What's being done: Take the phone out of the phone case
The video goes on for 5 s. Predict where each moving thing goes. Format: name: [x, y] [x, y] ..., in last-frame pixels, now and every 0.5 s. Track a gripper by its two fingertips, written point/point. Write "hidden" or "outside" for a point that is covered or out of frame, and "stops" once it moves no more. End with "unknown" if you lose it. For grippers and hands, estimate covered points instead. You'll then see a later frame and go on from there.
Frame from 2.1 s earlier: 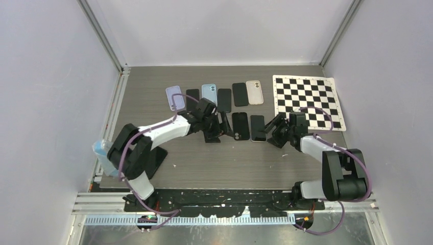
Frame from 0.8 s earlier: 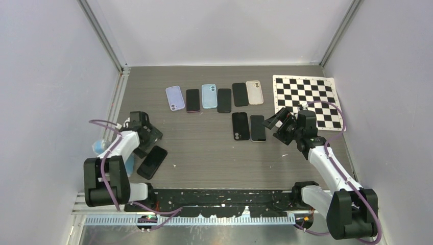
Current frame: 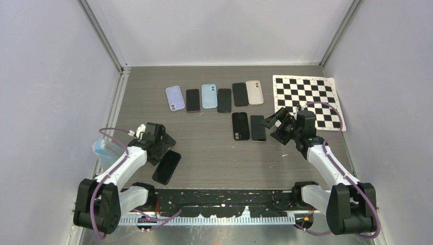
black-screen phone with purple edge: [166, 167] [174, 168] [177, 169] [180, 170] [181, 169] [182, 169] [182, 170] [185, 165] [191, 155] [191, 149] [191, 148]
black phone case: [166, 167] [174, 168] [177, 169] [180, 170] [181, 169] [182, 169] [182, 170] [185, 165] [191, 155] [191, 149] [191, 148]
robot's left gripper: [161, 159]/[173, 145] [168, 158]/[184, 148] [169, 165]/[187, 157] [173, 164]/[192, 160] [174, 161]/[191, 159] [174, 162]/[193, 157] [172, 164]/[192, 162] [177, 164]/[192, 164] [185, 148]/[200, 145] [184, 144]/[199, 140] [182, 144]/[197, 139]
robot's right gripper: [261, 122]/[271, 134] [256, 125]/[267, 135] [238, 133]/[251, 140] [236, 134]/[249, 141] [236, 133]/[249, 140] [236, 133]/[250, 140] [236, 133]/[249, 140] [234, 133]/[246, 139] [213, 148]/[224, 149] [202, 156]/[209, 155] [201, 154]/[209, 154]

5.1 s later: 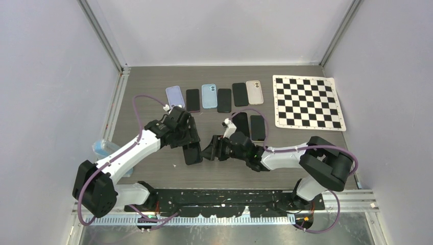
black-screen phone with purple edge: [191, 148] [192, 146] [196, 138] [211, 112] [209, 108] [208, 112] [205, 114] [203, 113] [202, 109] [199, 103] [200, 101]
black phone case: [191, 148] [192, 146] [196, 138] [211, 112] [209, 108] [208, 112] [205, 114] [203, 113] [202, 109] [199, 103] [200, 101]
robot's left gripper: [184, 144]/[198, 139] [187, 143]/[202, 138] [183, 139]/[200, 132] [183, 123]/[197, 119] [200, 103]/[208, 104] [210, 103]/[212, 102] [209, 107]/[211, 106] [208, 108]/[208, 108] [205, 103]/[206, 102] [200, 97]/[201, 96] [203, 95]/[203, 94]
robot's right gripper: [200, 154]/[209, 153] [194, 155]/[199, 154] [196, 151]/[197, 151] [211, 124]/[212, 124] [212, 118]/[212, 118] [211, 123]/[211, 122] [207, 124]/[207, 124] [206, 124]/[206, 124] [209, 119]/[209, 119] [203, 123]/[204, 123] [204, 122]/[205, 121]

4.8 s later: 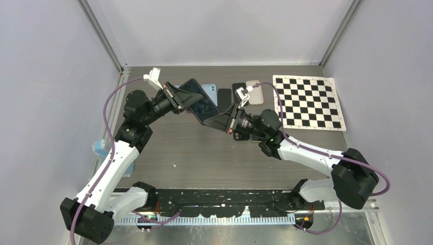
black-screen phone with purple edge: [199, 102] [201, 100] [201, 101] [197, 103] [197, 108] [188, 108] [183, 114] [184, 119] [183, 118] [183, 114] [183, 113]
black phone case: [199, 102] [201, 100] [201, 101] [197, 103] [197, 108] [188, 108] [183, 114] [184, 119] [183, 118] [183, 114] [183, 113]
robot's left gripper: [201, 96]/[202, 95] [204, 95]/[205, 94] [202, 97]/[203, 95] [200, 99]/[200, 97] [198, 103]/[198, 101] [188, 104]/[188, 102] [185, 110]/[186, 108] [188, 115]/[188, 114] [188, 115]/[188, 114] [186, 108]/[187, 108] [189, 111]/[189, 110]
robot's right gripper: [204, 122]/[204, 122] [205, 121]/[206, 121] [204, 122]/[205, 120] [201, 124]/[203, 122] [195, 133]/[198, 131] [199, 140]/[204, 135] [208, 130]/[214, 127] [201, 134]/[202, 134] [199, 135]/[200, 134] [200, 127]/[200, 127] [208, 132]/[208, 132]

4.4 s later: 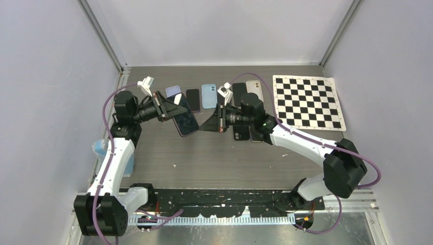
black-screen phone with purple edge: [183, 114] [183, 113] [183, 112] [183, 112] [183, 113] [180, 109] [177, 107] [181, 109] stops
black phone case: [183, 114] [183, 113] [183, 112] [183, 112] [183, 113] [180, 109] [177, 107] [181, 109] stops
robot's left gripper: [187, 110]/[187, 109] [189, 110]/[189, 109] [188, 109]/[188, 108] [183, 108]/[183, 106] [183, 109]/[182, 107] [180, 105]/[180, 103] [176, 101]/[176, 99] [179, 103]/[178, 101] stops
robot's right gripper: [200, 129]/[200, 129] [207, 131]/[207, 131] [204, 130]/[208, 130] [195, 126]/[196, 126] [196, 122]/[197, 123] [193, 119]/[194, 120] [191, 117]/[191, 118] [193, 119]/[197, 121] [198, 126]/[202, 125] [198, 120]/[201, 122] [196, 116]/[198, 119]

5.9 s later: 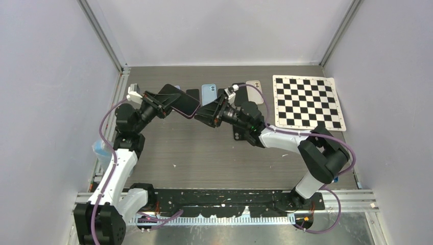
black-screen phone with purple edge: [179, 101] [185, 101] [188, 103] [190, 103] [192, 102] [191, 104] [191, 105] [191, 105] [191, 104] [191, 104] [188, 108]
black phone case: [179, 101] [185, 101] [188, 103] [190, 103] [192, 102] [191, 104] [191, 105] [191, 105] [191, 104] [191, 104] [188, 108]
robot's left gripper: [181, 97]/[181, 95] [189, 97]/[189, 96] [189, 100]/[189, 97] [178, 124]/[185, 113] [192, 120]/[193, 114] [194, 116]/[194, 112] [194, 119]/[194, 113] stops
robot's right gripper: [195, 109]/[195, 115] [191, 106]/[191, 111] [190, 106]/[190, 108] [195, 107]/[195, 108] [195, 106]/[195, 107] [195, 108]/[195, 109] [194, 109]/[194, 110] [194, 110]/[194, 110] [194, 109]/[194, 110] [194, 108]/[194, 109] [191, 113]/[191, 114]

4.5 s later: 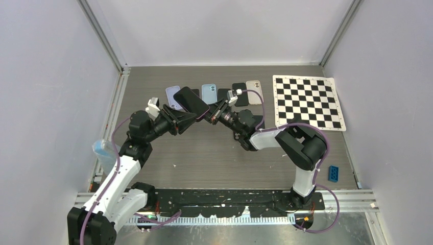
black-screen phone with purple edge: [191, 104] [188, 108] [187, 110] [191, 113] [195, 124] [195, 130] stops
black phone case: [191, 104] [188, 108] [187, 109] [197, 104] [215, 102] [217, 121] [215, 126] [214, 130] stops
robot's left gripper: [195, 118]/[195, 114] [194, 121]/[194, 115] [191, 115]/[191, 114] [197, 122]/[197, 121] [195, 138]/[196, 137] [196, 141]/[196, 141] [199, 140]/[200, 139] [199, 139]/[201, 138] [191, 142]/[199, 138] [172, 133]/[189, 126] [145, 130]/[166, 124]
robot's right gripper: [194, 108]/[194, 109] [190, 114]/[191, 115] [187, 113]/[187, 114] [203, 108]/[204, 108] [219, 104]/[220, 104] [218, 125]/[219, 127] [216, 128]/[219, 131] [213, 137]/[223, 142] [220, 136]/[233, 140] [240, 123]/[258, 127] [299, 110]/[321, 119]

